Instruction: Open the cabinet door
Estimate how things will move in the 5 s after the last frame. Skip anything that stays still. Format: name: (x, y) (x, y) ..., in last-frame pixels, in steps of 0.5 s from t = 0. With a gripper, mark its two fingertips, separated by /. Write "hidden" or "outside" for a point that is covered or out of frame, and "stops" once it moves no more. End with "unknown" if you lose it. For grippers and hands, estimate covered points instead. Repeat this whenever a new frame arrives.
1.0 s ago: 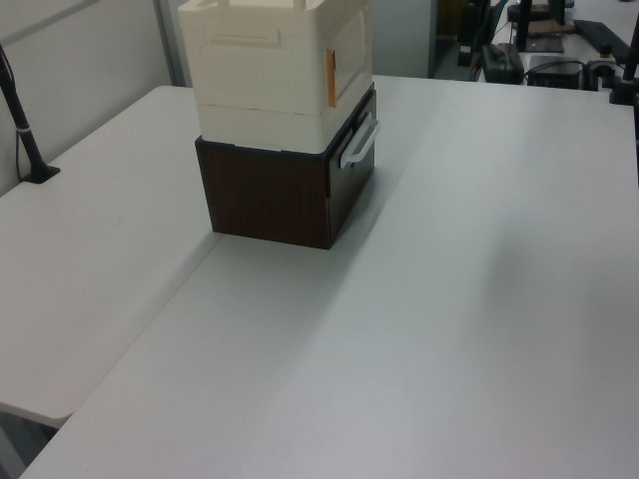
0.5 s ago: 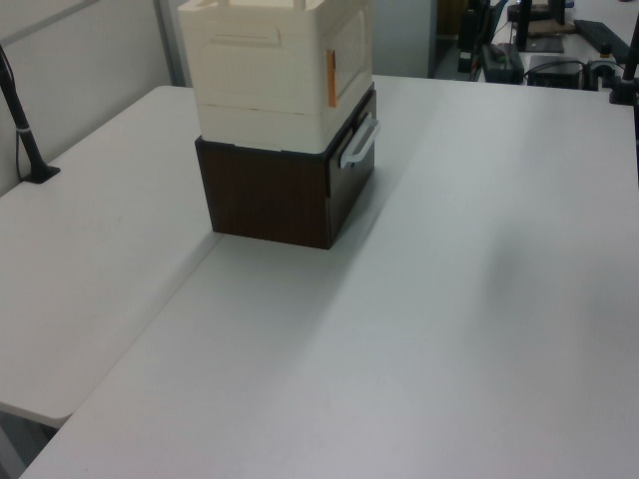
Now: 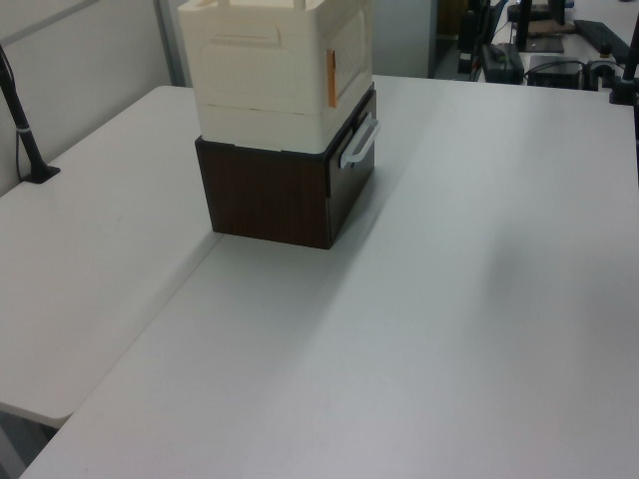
cream cabinet door with orange handle: (347, 56) (347, 56) (347, 56) (347, 56) (347, 56) (347, 56) (346, 55) (347, 56) (363, 59) (387, 56) (410, 43)
gripper: (472, 58)/(463, 75) (472, 57)/(464, 74) (449, 49)/(445, 66) (402, 43)/(396, 51) (359, 50)/(351, 58) (335, 58)/(328, 64) (328, 62)/(326, 63) (331, 62)/(328, 64) (366, 63)/(364, 64) (412, 60)/(410, 62) (473, 40)/(468, 44)

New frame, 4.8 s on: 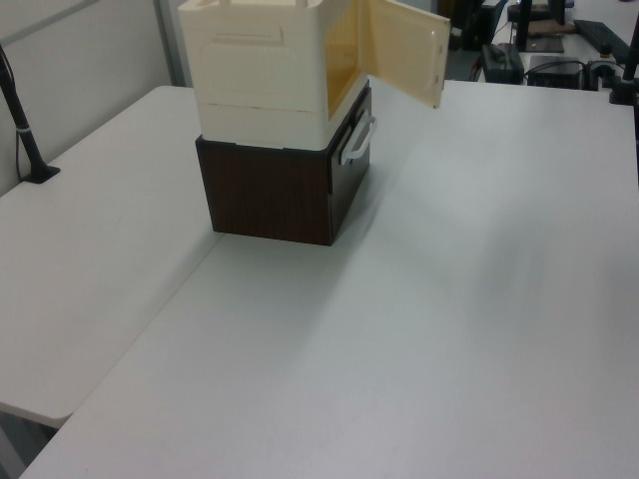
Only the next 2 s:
cream cabinet door with orange handle: (406, 47) (417, 36) (425, 26) stops
gripper: (456, 48)/(451, 51) (513, 9)/(503, 16) outside (507, 23)/(492, 35) (490, 34)/(478, 47)

